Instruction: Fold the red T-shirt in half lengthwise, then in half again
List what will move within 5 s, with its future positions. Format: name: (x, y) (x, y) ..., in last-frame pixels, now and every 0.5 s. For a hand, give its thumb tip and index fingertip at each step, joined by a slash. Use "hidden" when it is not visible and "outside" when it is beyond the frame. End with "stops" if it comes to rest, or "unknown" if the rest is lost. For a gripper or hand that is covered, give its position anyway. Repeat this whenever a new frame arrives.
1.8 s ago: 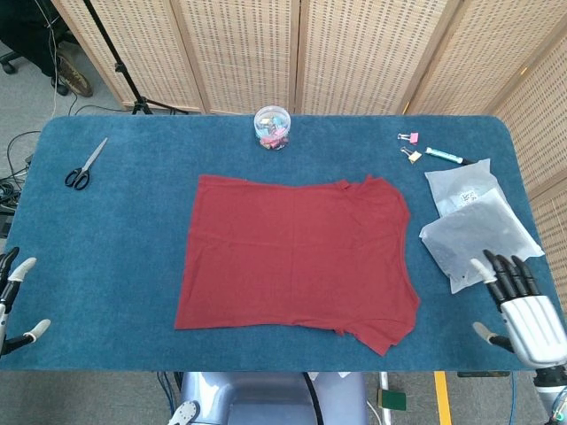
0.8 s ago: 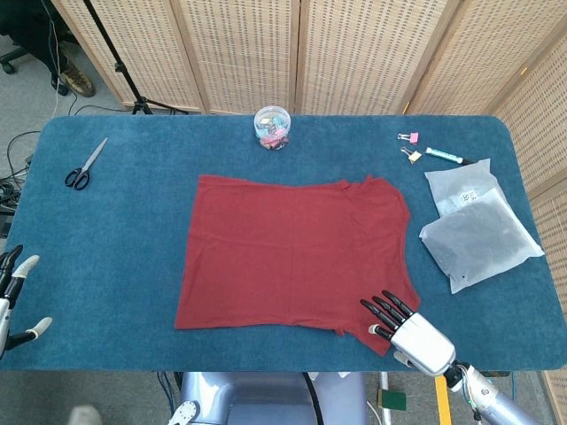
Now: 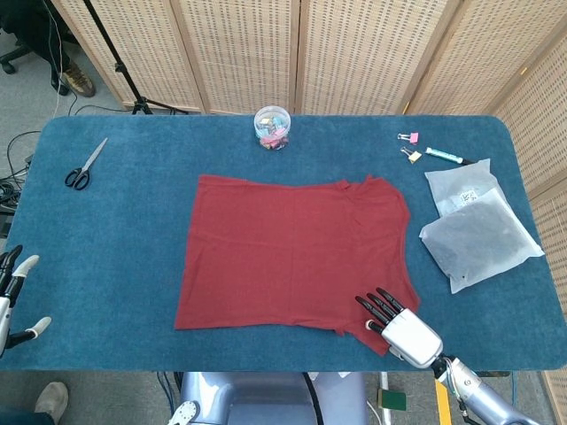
left robot hand: (49, 319)/(37, 258) (51, 319)/(40, 258) (58, 321)/(51, 260) (99, 328)/(106, 287) (141, 328)/(150, 299) (168, 332)/(177, 308) (180, 334)/(189, 312) (183, 328)/(191, 311) (183, 320)/(190, 310) (181, 319)/(186, 312) (177, 333)/(180, 327)
right robot hand: (390, 349)/(368, 327) (384, 339)/(368, 324) (381, 336)/(371, 328) (380, 336)/(371, 329) (382, 334)/(373, 328) (384, 333)/(374, 327) (386, 332)/(376, 326) (387, 332)/(378, 325) (387, 331)/(378, 325) (385, 334)/(376, 328) (385, 350)/(374, 344)

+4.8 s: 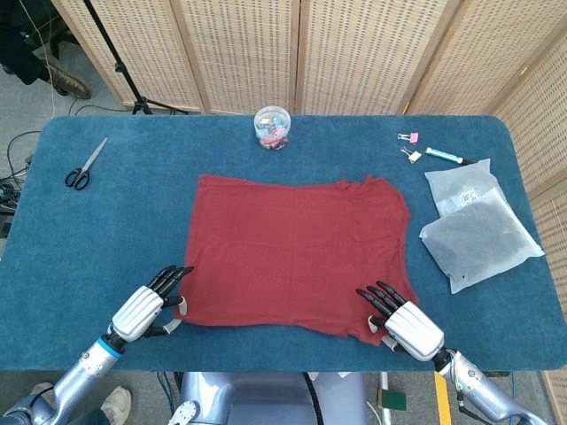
red T-shirt: (299, 258) (294, 283) (292, 308) (291, 322) (291, 335) (291, 322) (295, 298) (297, 289) (294, 287) (293, 283) (293, 280)
left robot hand: (180, 320)/(183, 313) (172, 352)/(175, 347) (163, 383)/(167, 376) (156, 399)/(161, 393) (152, 411)/(157, 404) (152, 383)/(157, 377) (160, 319)/(164, 312) (177, 278)/(182, 271) (183, 263)/(187, 258) (183, 257)/(186, 251) (187, 257)/(197, 227)
right robot hand: (384, 338)/(374, 332) (387, 368)/(375, 362) (397, 395)/(384, 390) (402, 414)/(389, 408) (407, 423)/(393, 418) (407, 398)/(392, 391) (400, 327)/(388, 320) (392, 280)/(383, 274) (381, 261)/(374, 254) (383, 251)/(376, 243) (382, 254)/(372, 228)

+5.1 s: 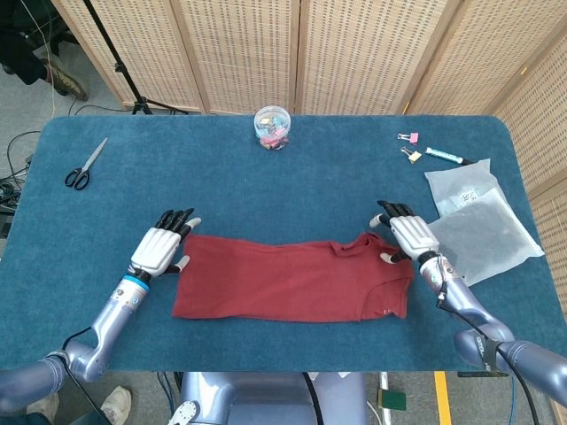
red T-shirt: (293, 280) (297, 278) (297, 278) (297, 278) (297, 278) (297, 278) (297, 278) (297, 278) (298, 279) (293, 277) (262, 268)
left robot hand: (188, 258)/(199, 220) (183, 257)/(194, 217) (154, 267)/(166, 223) (150, 271)/(159, 226) (161, 261)/(171, 218) (186, 258)/(195, 230) (187, 257)/(195, 236) (190, 259)/(198, 240) (191, 260)/(193, 251) (183, 256)/(185, 247) (149, 244)/(152, 235)
right robot hand: (382, 256)/(371, 225) (389, 258)/(380, 203) (410, 271)/(400, 211) (441, 298)/(437, 236) (462, 318)/(464, 261) (461, 316)/(463, 259) (460, 318)/(463, 259) (462, 317)/(465, 259) (461, 317)/(465, 259) (461, 317)/(464, 259) (459, 319)/(460, 261)

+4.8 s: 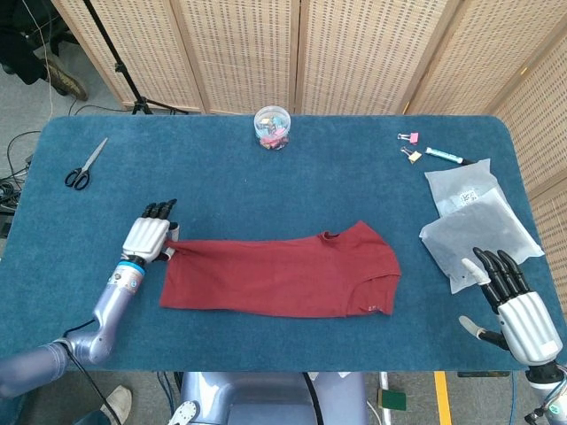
red T-shirt: (285, 274) (225, 260) (167, 247) (165, 245) (182, 245) (202, 245) (211, 245) stops
left robot hand: (172, 250)/(175, 241) (113, 236)/(114, 226) (56, 227)/(54, 217) (75, 230)/(75, 218) (121, 227)/(124, 215) (170, 223)/(175, 212) (205, 224)/(211, 213) (226, 228)/(232, 218) (242, 233)/(253, 196) (204, 230)/(212, 178) (180, 229)/(183, 190)
right robot hand: (460, 318)/(462, 259) (457, 320)/(457, 262) (454, 321)/(452, 264) (456, 321)/(456, 264) (460, 320)/(462, 262) (464, 318)/(469, 260) (466, 317)/(474, 258) (468, 316)/(477, 256) (470, 315)/(480, 255) (467, 317)/(475, 258) (461, 318)/(465, 259)

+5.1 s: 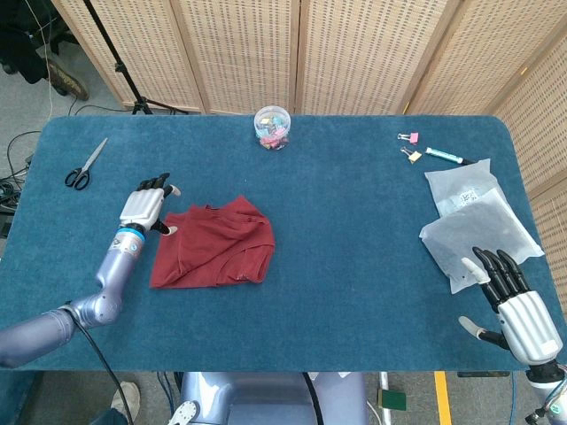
left robot hand: (176, 228)/(179, 194) (185, 225)/(186, 198) (190, 228)/(190, 203) (197, 226)/(197, 208) (197, 221)/(198, 212) (200, 222)/(202, 213) (214, 232)/(217, 223) (231, 250)/(235, 243) (246, 268)/(252, 252) (255, 286)/(268, 233) (257, 282)/(272, 225)

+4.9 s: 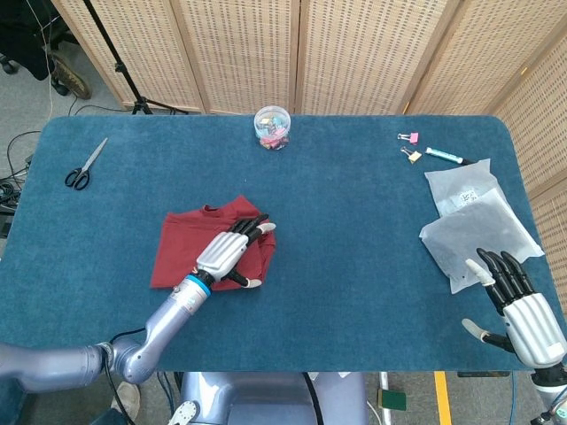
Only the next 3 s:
left robot hand: (260, 282)/(275, 226) (243, 279)/(260, 224) (234, 300)/(256, 246) (239, 313)/(262, 260) (247, 316)/(270, 265) (239, 306)/(260, 251) (203, 274)/(217, 216)

